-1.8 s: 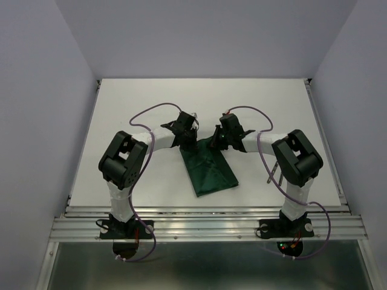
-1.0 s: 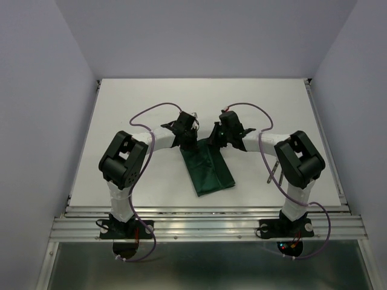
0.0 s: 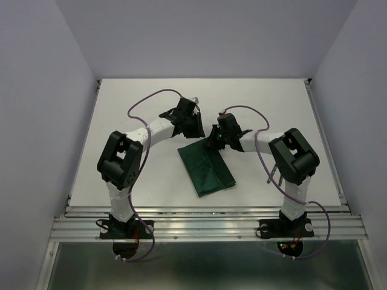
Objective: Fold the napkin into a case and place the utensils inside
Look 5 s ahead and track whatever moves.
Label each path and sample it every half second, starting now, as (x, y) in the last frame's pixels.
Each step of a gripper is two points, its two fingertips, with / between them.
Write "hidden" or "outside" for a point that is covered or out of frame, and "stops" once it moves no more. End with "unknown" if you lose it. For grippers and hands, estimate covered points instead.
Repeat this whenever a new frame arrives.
robot's left gripper: (200, 136)/(204, 136) (201, 141)/(206, 140) (204, 139)/(208, 138) (206, 141)/(206, 141) (204, 140)/(204, 140) (205, 141)/(205, 141) (205, 141)/(205, 141) (197, 137)/(203, 136) (200, 140)/(200, 140) (209, 147)/(209, 147) (203, 150)/(203, 150)
robot's right gripper: (204, 146)/(204, 146) (204, 146)/(204, 146) (203, 146)/(203, 146) (203, 146)/(203, 146) (200, 144)/(206, 146) (208, 143)/(208, 143) (210, 152)/(210, 152) stops

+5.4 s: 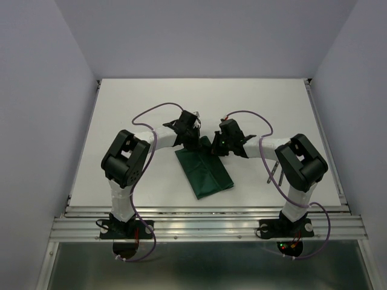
robot's right gripper: (208, 152)/(208, 152) (207, 152)/(207, 152) (212, 150)/(212, 150) (226, 165)/(227, 166) (229, 172)/(236, 173) (225, 187)/(232, 190) (224, 183)/(229, 186) (223, 181)/(225, 182) (222, 181)/(227, 185) (221, 184)/(225, 187) (223, 185)/(223, 185)

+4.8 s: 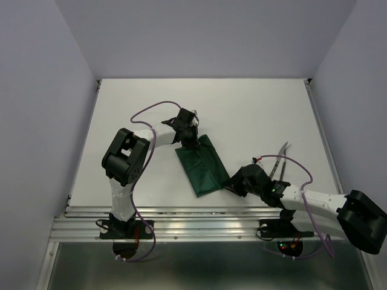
dark green napkin: (203, 167) (202, 167) (199, 166) (195, 166) (194, 165) (195, 165) stops
robot's right gripper: (222, 184)/(224, 186) (222, 185)/(222, 185) (216, 186)/(216, 186) (211, 183)/(211, 183) (209, 186)/(212, 187) (215, 183)/(218, 184) (211, 158)/(211, 158) (207, 161)/(207, 161) (209, 167)/(209, 167) (210, 178)/(210, 178) (215, 180)/(215, 180)

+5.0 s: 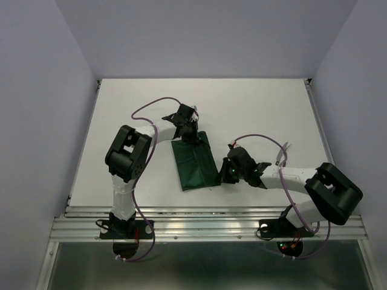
robot's left gripper: (199, 143)/(199, 143) (199, 143)/(199, 143) (200, 142)/(200, 142) (201, 140)/(201, 140) (201, 140)/(201, 140) (199, 140)/(199, 140) (197, 141)/(198, 140) (200, 135)/(200, 135) stops
robot's right gripper: (215, 180)/(215, 180) (213, 181)/(213, 181) (214, 184)/(214, 184) (214, 154)/(214, 154) (215, 152)/(215, 152) (209, 150)/(209, 150) (209, 150)/(209, 150) (209, 150)/(209, 150) (209, 150)/(209, 150) (209, 150)/(209, 150) (204, 129)/(204, 129)

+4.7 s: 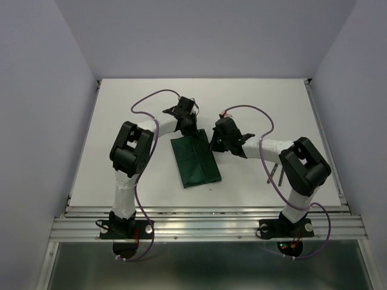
dark green napkin: (196, 159) (195, 162) (194, 164) (193, 167) (193, 168) (193, 169) (193, 169) (193, 169) (193, 169) (193, 168) (191, 165)
robot's left gripper: (197, 134)/(197, 134) (197, 135)/(197, 135) (198, 135)/(198, 135) (207, 135)/(207, 135) (208, 134)/(208, 134) (203, 141)/(203, 141) (202, 145)/(202, 145) (201, 145)/(201, 145) (205, 147)/(205, 147) (203, 146)/(203, 146) (202, 146)/(202, 146)
robot's right gripper: (209, 146)/(209, 146) (203, 130)/(203, 130) (204, 134)/(204, 134) (211, 145)/(211, 145) (213, 147)/(213, 147) stops

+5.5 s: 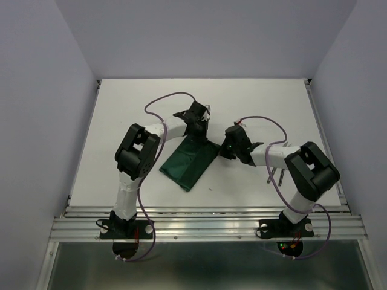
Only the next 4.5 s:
dark green napkin: (189, 161) (192, 155) (192, 155) (192, 155) (194, 152) (194, 152) (193, 152) (197, 155) stops
robot's left gripper: (207, 142)/(207, 142) (213, 140)/(213, 140) (211, 134)/(211, 134) (202, 133)/(202, 133) (181, 139)/(186, 139) (173, 137)/(184, 137) (176, 138)/(188, 137) (181, 151)/(190, 150) (183, 140)/(194, 138) (190, 140)/(190, 140)
robot's right gripper: (217, 152)/(217, 152) (219, 155)/(219, 155) (221, 143)/(221, 143) (216, 139)/(216, 139) (217, 137)/(217, 137) (215, 136)/(215, 136) (215, 136)/(215, 136) (214, 134)/(214, 134) stops

